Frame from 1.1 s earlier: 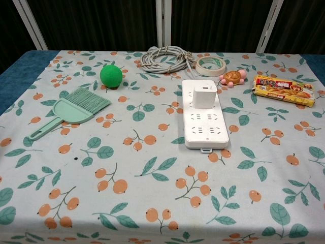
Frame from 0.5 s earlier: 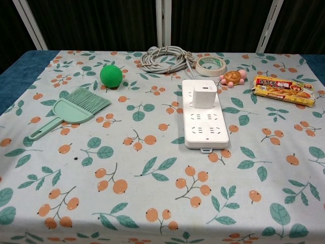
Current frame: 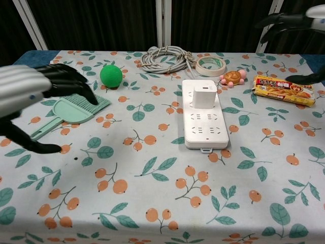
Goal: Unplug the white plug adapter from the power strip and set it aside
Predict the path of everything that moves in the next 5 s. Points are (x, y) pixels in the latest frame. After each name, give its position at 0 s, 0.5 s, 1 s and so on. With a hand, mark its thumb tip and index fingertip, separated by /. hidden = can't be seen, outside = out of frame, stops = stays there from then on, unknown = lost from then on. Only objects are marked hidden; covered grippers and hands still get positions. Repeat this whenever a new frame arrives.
white plug adapter: (204, 96) (204, 96) (204, 96) (204, 96) (204, 96) (205, 97) (208, 96) (209, 94) (215, 82) (247, 96) (279, 116)
left robot hand: (60, 149)/(96, 104) (145, 170)/(187, 136) (172, 171)/(217, 135) (175, 166)/(218, 130) (179, 167)/(219, 133) (179, 167)/(219, 132) (179, 166)/(217, 130) (180, 166)/(217, 130) (176, 162)/(215, 125) (129, 123)/(157, 80) outside
right robot hand: (286, 79)/(262, 43) (228, 92)/(207, 66) (222, 104)/(205, 81) (212, 108)/(189, 86) (206, 107)/(191, 97) (204, 106)/(191, 97) (207, 104)/(194, 95) (209, 102)/(196, 92) (214, 89)/(202, 78) (246, 101)/(230, 85) (282, 105)/(264, 70)

